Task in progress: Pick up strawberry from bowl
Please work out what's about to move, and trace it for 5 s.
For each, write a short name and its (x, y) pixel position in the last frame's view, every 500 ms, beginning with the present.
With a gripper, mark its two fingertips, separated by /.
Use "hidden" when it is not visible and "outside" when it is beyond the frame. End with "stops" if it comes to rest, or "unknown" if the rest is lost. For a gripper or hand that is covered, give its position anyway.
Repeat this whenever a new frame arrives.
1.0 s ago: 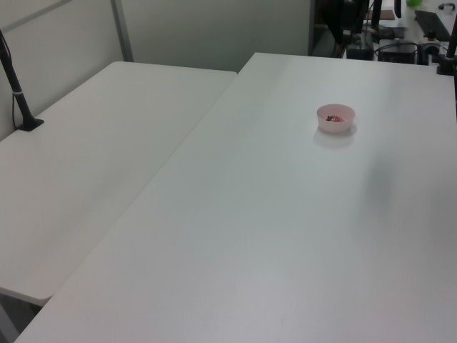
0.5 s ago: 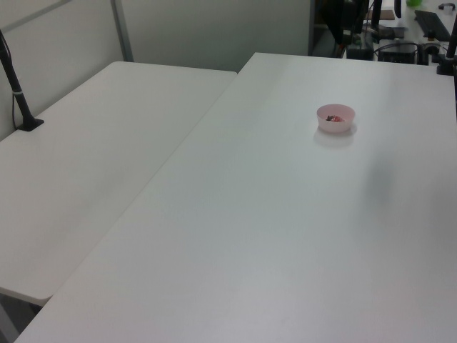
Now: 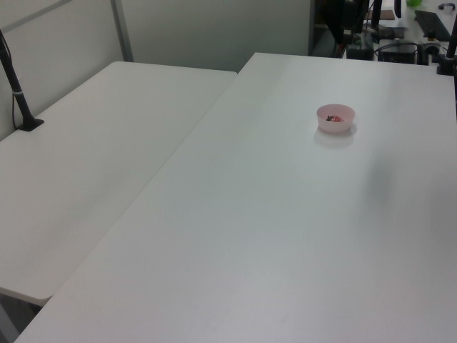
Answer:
gripper: (357, 33)/(348, 44) (355, 32)/(355, 43) (335, 77)/(334, 92) (342, 99)/(338, 109) (345, 114)/(340, 124) (344, 111)/(338, 123) (336, 113)/(329, 123) (335, 120)/(331, 125) (336, 115)/(333, 120) (339, 115)/(334, 122) (343, 111)/(333, 124)

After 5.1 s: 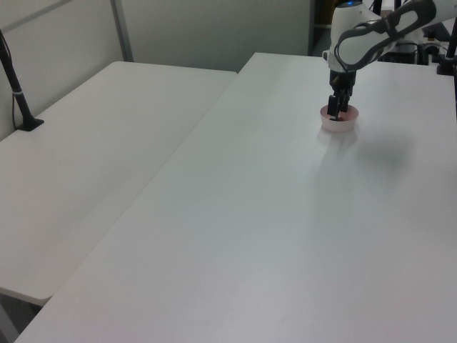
red strawberry: (338, 121) (343, 122) (349, 121) (354, 123) (354, 125) (355, 125) (357, 122) (359, 105) (363, 85) (364, 87) (359, 94)
pink bowl: (339, 118) (343, 119) (350, 118) (356, 119) stops
gripper: (343, 113)/(334, 125) (347, 120)/(341, 132) (345, 125)/(343, 128) (351, 124)/(347, 131) (357, 117)/(350, 130) (358, 122)/(354, 132) (358, 125)/(356, 131) (357, 103)/(354, 109) (364, 79)/(362, 84) (363, 88)/(361, 93) (360, 91)/(357, 99)

